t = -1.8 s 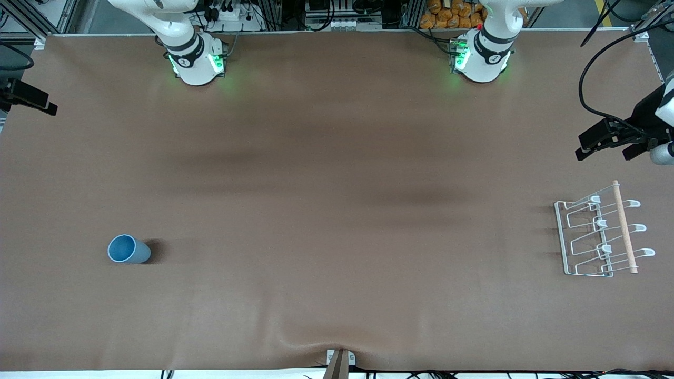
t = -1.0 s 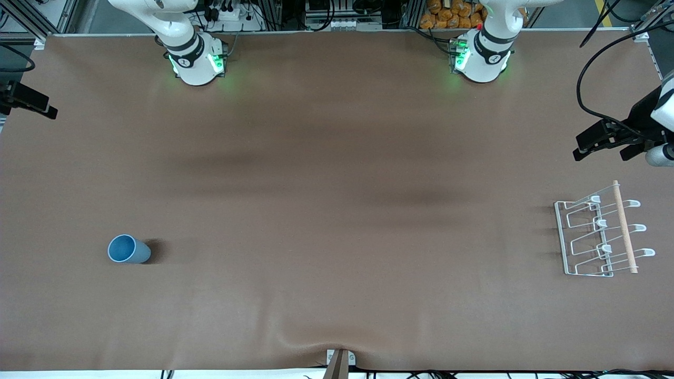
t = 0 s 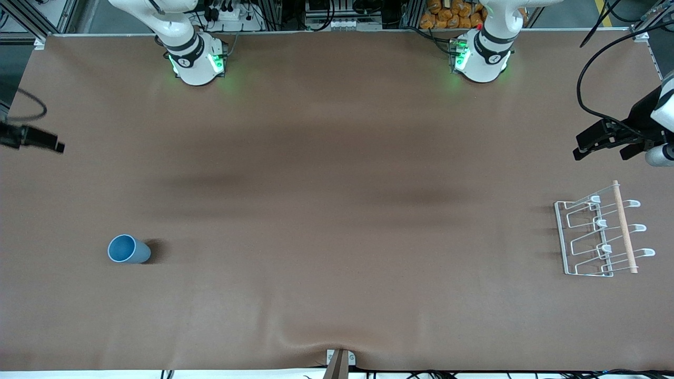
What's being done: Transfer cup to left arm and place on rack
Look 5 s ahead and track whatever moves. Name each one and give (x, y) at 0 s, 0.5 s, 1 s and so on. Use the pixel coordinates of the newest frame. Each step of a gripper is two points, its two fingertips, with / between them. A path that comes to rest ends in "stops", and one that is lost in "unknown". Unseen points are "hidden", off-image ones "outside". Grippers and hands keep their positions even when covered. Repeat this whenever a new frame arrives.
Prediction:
blue cup: (128, 249) (128, 249) (128, 249) (128, 249) (128, 249) (128, 249) (130, 249) (147, 243) (174, 234) (205, 224) (260, 208)
robot's left gripper: (576, 157)/(620, 157) (575, 159)/(617, 157) (572, 158)/(612, 153) (562, 160)/(591, 148) (547, 162)/(567, 142) (543, 161)/(561, 141) (541, 164)/(558, 144) (545, 165)/(562, 143) (539, 162)/(551, 137) (533, 168)/(533, 133) (503, 174)/(504, 135)
robot's right gripper: (21, 144)/(61, 148) (41, 193)/(77, 196) (78, 232)/(110, 235) (93, 241)/(123, 244) (92, 244)/(122, 247) (106, 245)/(125, 247) (117, 247)/(119, 247) (122, 248)/(124, 248) (137, 241)/(139, 241) (193, 225)/(195, 225) (257, 207)/(259, 207)

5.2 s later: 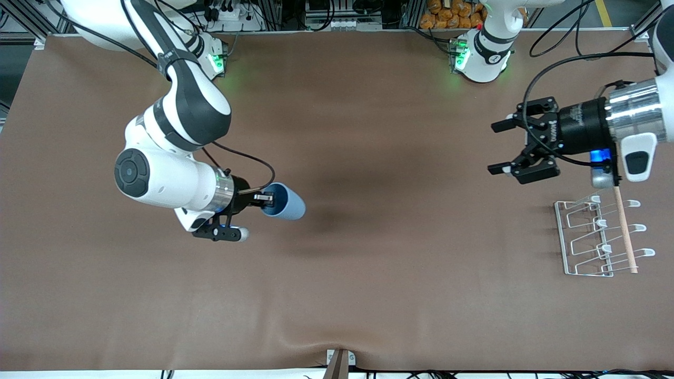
blue cup: (282, 201) (323, 183) (354, 174) (375, 165) (382, 155) (383, 154) (383, 153) (383, 154) (397, 162) (434, 179) (473, 181)
robot's left gripper: (488, 169)/(491, 130) (445, 175)/(450, 135) (403, 172)/(409, 132) (402, 183)/(407, 142) (389, 179)/(396, 139) (386, 179)/(391, 150) (384, 178)/(389, 148) (388, 180)/(393, 152) (400, 185)/(408, 159) (442, 195)/(450, 170) (486, 195)/(492, 170)
robot's right gripper: (271, 202)/(273, 202) (316, 180)/(318, 180) (356, 175)/(358, 176) (367, 159)/(369, 159) (374, 151)/(376, 151) (374, 151)/(376, 152) (370, 150)/(378, 154) (338, 151)/(361, 164) (270, 158)/(293, 170) (197, 176)/(224, 183) (163, 179)/(197, 184)

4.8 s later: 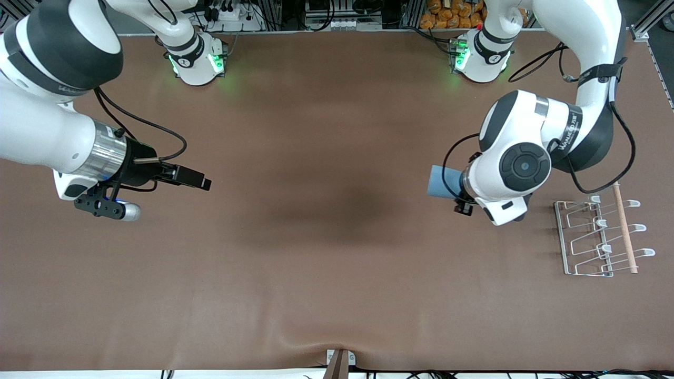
blue cup: (451, 183) (492, 180) hidden (562, 175) (600, 174) (632, 173) (634, 180) (627, 189) (619, 192) (615, 193) (609, 195)
robot's left gripper: (459, 200)/(466, 175) (513, 192)/(516, 167) (558, 183)/(556, 159) (591, 183)/(586, 161) (618, 178)/(611, 156) (643, 178)/(635, 155) (648, 184)/(638, 161) (644, 196)/(634, 171) (634, 198)/(624, 175) (632, 199)/(622, 176) (627, 201)/(617, 178)
robot's right gripper: (177, 180)/(208, 185) (130, 174)/(167, 178) (41, 148)/(79, 150) (17, 112)/(60, 118) (19, 109)/(61, 116) (10, 109)/(53, 115) (10, 111)/(52, 118) (8, 112)/(50, 118) stops

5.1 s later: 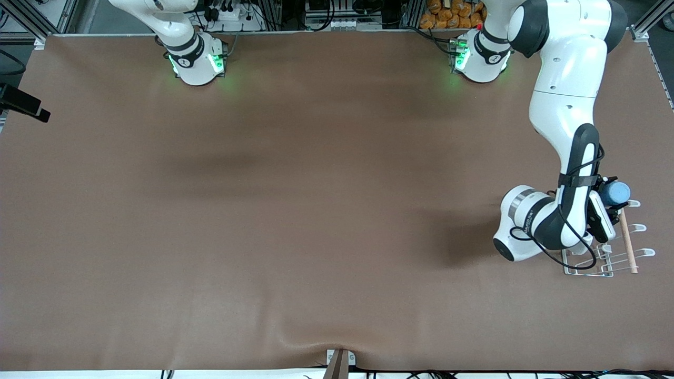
blue cup: (607, 196) (602, 197) (594, 201) (582, 207) hidden hidden hidden hidden hidden hidden (582, 207)
robot's left gripper: (625, 201)/(615, 179) (620, 203)/(610, 181) (619, 203)/(609, 181) (619, 207)/(605, 178) (625, 209)/(613, 179) (639, 209)/(628, 178) (657, 206)/(649, 173) outside/(673, 165) outside outside (646, 171)/outside
robot's right gripper: (4, 111)/(47, 117) (3, 111)/(46, 117) (3, 111)/(46, 117) (4, 108)/(48, 115) outside/(39, 109) outside/(41, 105) stops

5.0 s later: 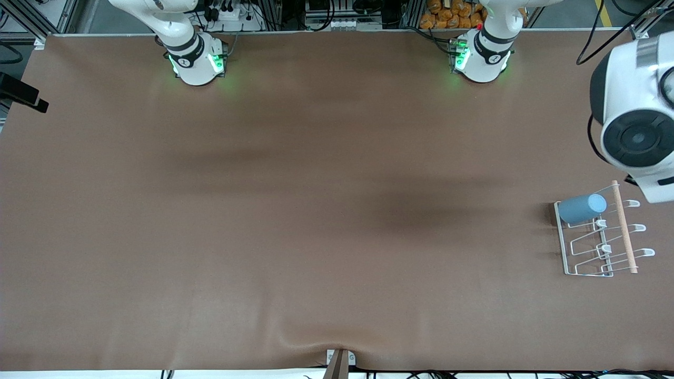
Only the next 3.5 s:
robot's left gripper: (648, 171)/outside (612, 165)/(649, 129) (577, 159)/(618, 132) (583, 151)/(625, 135) (581, 159)/(623, 148) (581, 142)/(623, 132) (580, 144)/(622, 134) (585, 146)/(624, 136)

